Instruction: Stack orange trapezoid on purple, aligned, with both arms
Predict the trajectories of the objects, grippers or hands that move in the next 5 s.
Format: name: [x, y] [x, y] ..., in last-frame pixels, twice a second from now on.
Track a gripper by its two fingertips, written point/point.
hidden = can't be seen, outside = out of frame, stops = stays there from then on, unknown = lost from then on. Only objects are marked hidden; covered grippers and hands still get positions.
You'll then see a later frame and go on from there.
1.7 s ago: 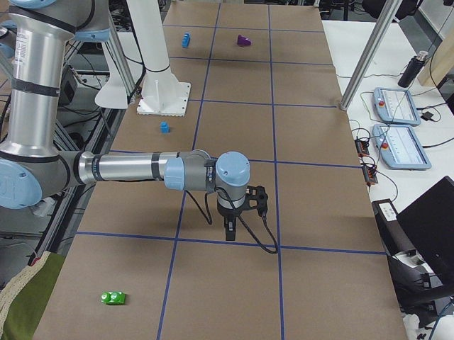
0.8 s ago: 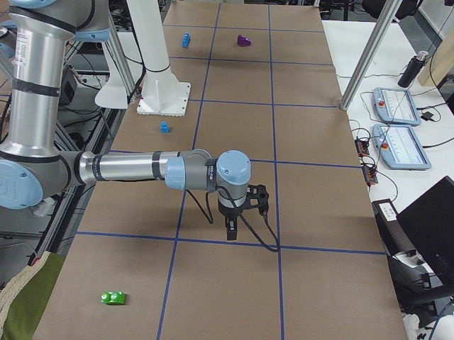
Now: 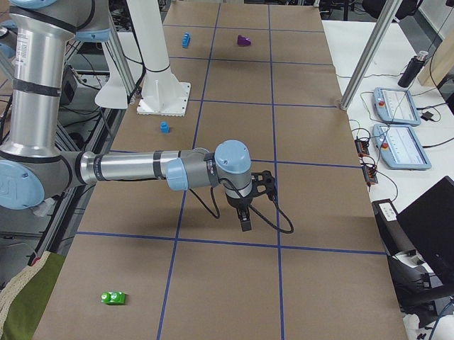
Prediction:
purple trapezoid block: [243, 41] [243, 41] [243, 41] [243, 41] [243, 41] [243, 42] [243, 49] [242, 59] [242, 70] [241, 85] [240, 100]
robot's left gripper: outside [256, 13]/[252, 19] [249, 27]/[246, 33] [243, 36]/[242, 43] [241, 40]/[239, 45] [239, 43]/[238, 47] [239, 43]/[239, 46] [243, 51]/[243, 53] [236, 70]/[236, 73] [234, 93]/[233, 97] [235, 100]/[234, 104]

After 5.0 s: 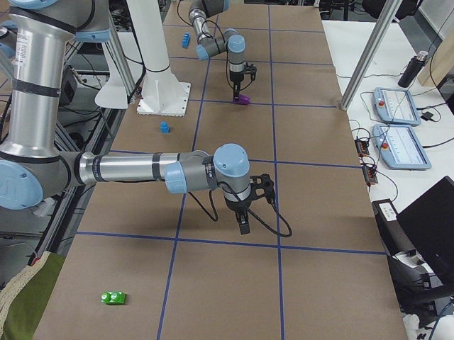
robot's left gripper: [235, 100]/[234, 104] [235, 100]/[234, 104] [234, 100]/[234, 104] [234, 100]/[234, 104] [235, 97]/[234, 105] [240, 80]/[237, 88] [248, 42]/[241, 51] [256, 15]/[249, 22] [256, 4]/[250, 11] stops
robot's right gripper: [239, 206]/[245, 230] [240, 206]/[245, 230] [240, 206]/[245, 230] [240, 206]/[245, 230] [240, 206]/[245, 230] [240, 204]/[245, 228] [243, 185]/[247, 208] [239, 174]/[243, 196] [238, 175]/[241, 194] [238, 182]/[239, 200] [238, 181]/[239, 198]

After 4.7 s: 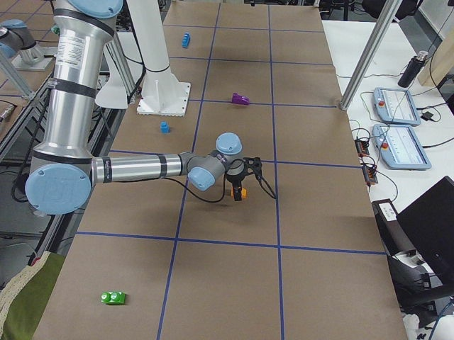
orange trapezoid block: [238, 192] [238, 192] [238, 192] [239, 191] [241, 184] [245, 152] [248, 120] [247, 100] [243, 88] [241, 90] [238, 92]
robot's right gripper: [238, 181]/[239, 199] [237, 182]/[238, 198] [235, 186]/[236, 198] [235, 187]/[236, 197] [237, 185]/[238, 191] [247, 159]/[248, 165] [248, 116]/[248, 121] [244, 94]/[243, 98] [240, 87]/[239, 91] [236, 89]/[235, 93] [236, 90]/[235, 94]

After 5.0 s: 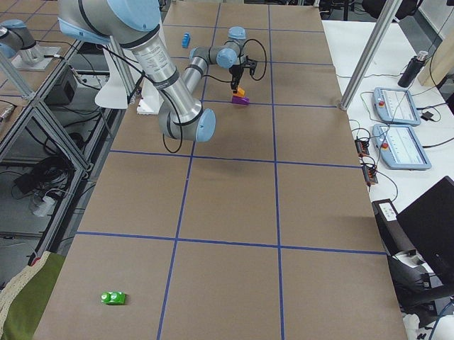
robot's right gripper: [236, 90]/[235, 94] [236, 91]/[234, 95] [235, 93]/[234, 96] [235, 93]/[234, 97] [235, 94]/[234, 97] [235, 90]/[233, 98] [243, 85]/[241, 96] [261, 94]/[261, 107] [271, 134]/[278, 149] [257, 182]/[264, 202] [234, 216]/[235, 240]

